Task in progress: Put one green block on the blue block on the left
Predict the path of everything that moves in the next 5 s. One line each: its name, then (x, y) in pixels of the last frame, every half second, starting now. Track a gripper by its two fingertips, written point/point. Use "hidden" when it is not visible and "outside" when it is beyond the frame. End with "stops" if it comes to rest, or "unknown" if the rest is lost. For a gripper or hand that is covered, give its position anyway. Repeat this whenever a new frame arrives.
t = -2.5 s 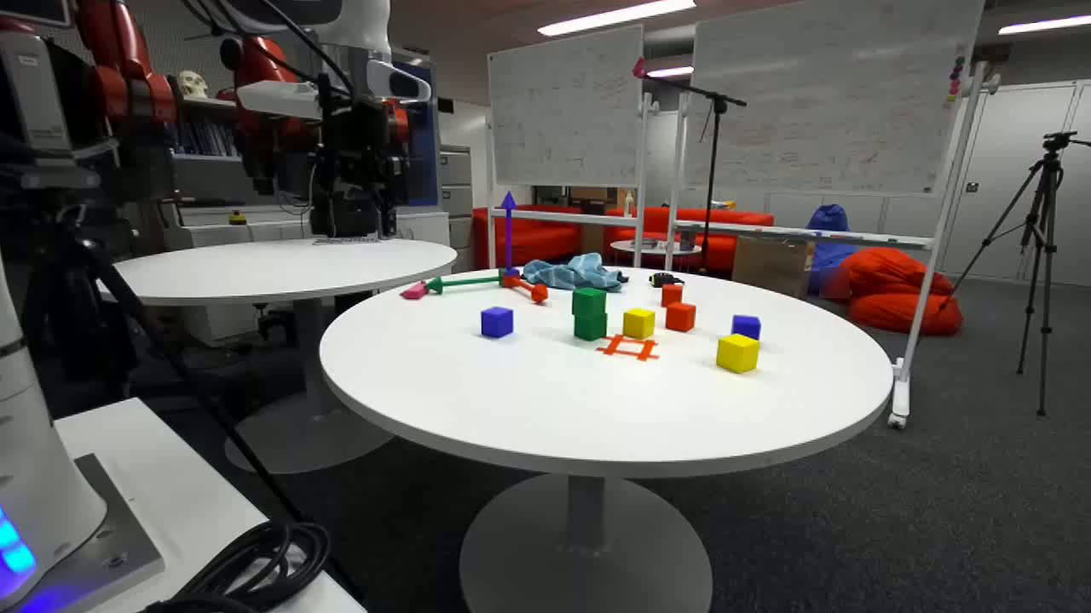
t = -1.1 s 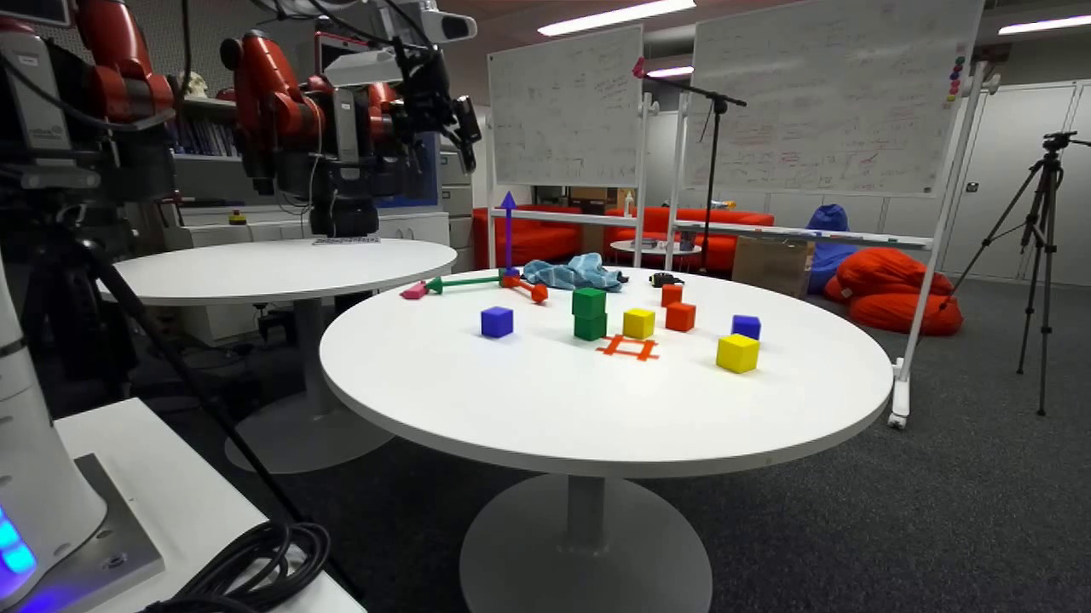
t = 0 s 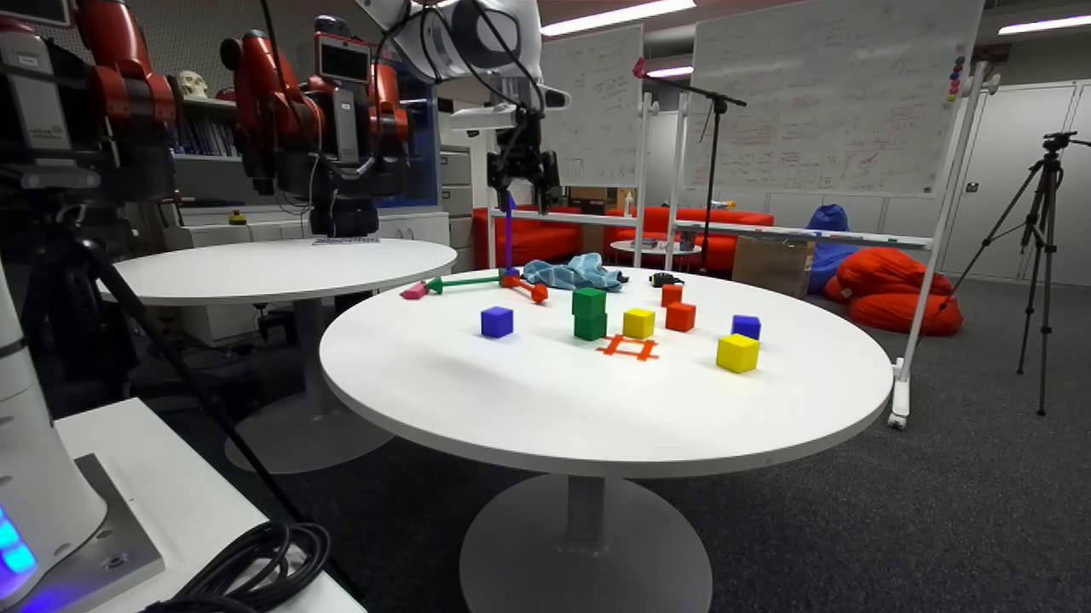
green block: (588, 303) (588, 303) (588, 303) (588, 303) (588, 303) (587, 302) (583, 301) (579, 288) (559, 263) (527, 252) (518, 261)
gripper: (544, 214)/(508, 211) (567, 232)/(531, 228) (583, 263)/(548, 257) (596, 276)/(560, 270) (605, 280)/(568, 274) (603, 295)/(568, 288) (593, 296)/(573, 291) (592, 289)/(571, 285) (573, 255)/(552, 250) (528, 239)/(508, 233) (505, 241)/(486, 236)

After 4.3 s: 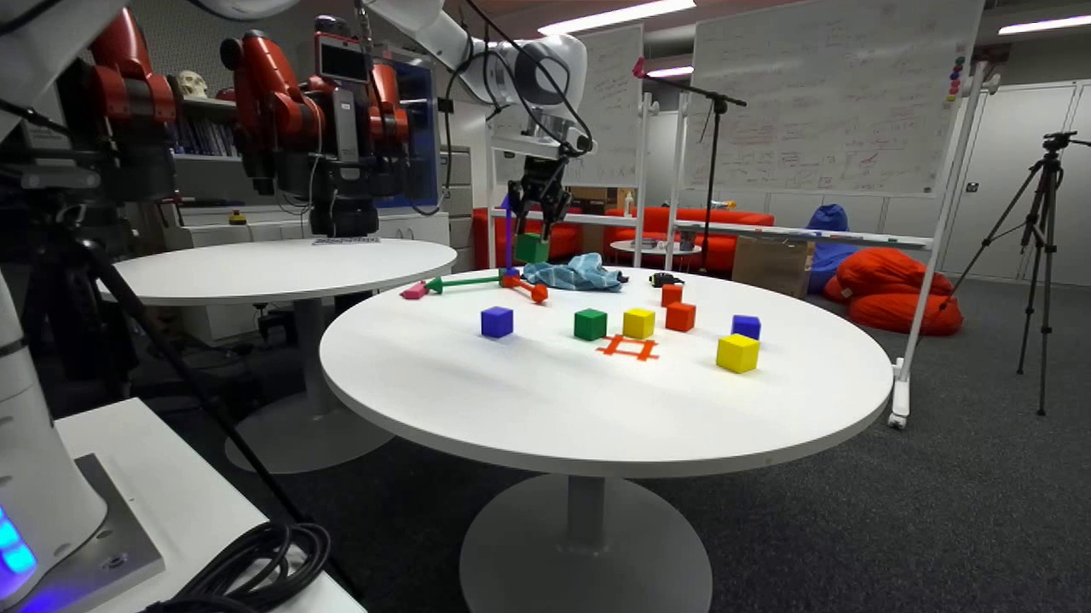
green block: (530, 249) (521, 258) (512, 267) (503, 276) (497, 281) (496, 284) (498, 288) (500, 292) stops
gripper: (542, 242)/(522, 237) (507, 238)/(488, 233) (513, 253)/(495, 248) (513, 271)/(496, 265) (507, 278)/(490, 270) (505, 278)/(488, 271) (506, 284)/(490, 277) (508, 286)/(492, 279) (510, 293)/(494, 286) (517, 293)/(492, 282) (524, 289)/(495, 276)

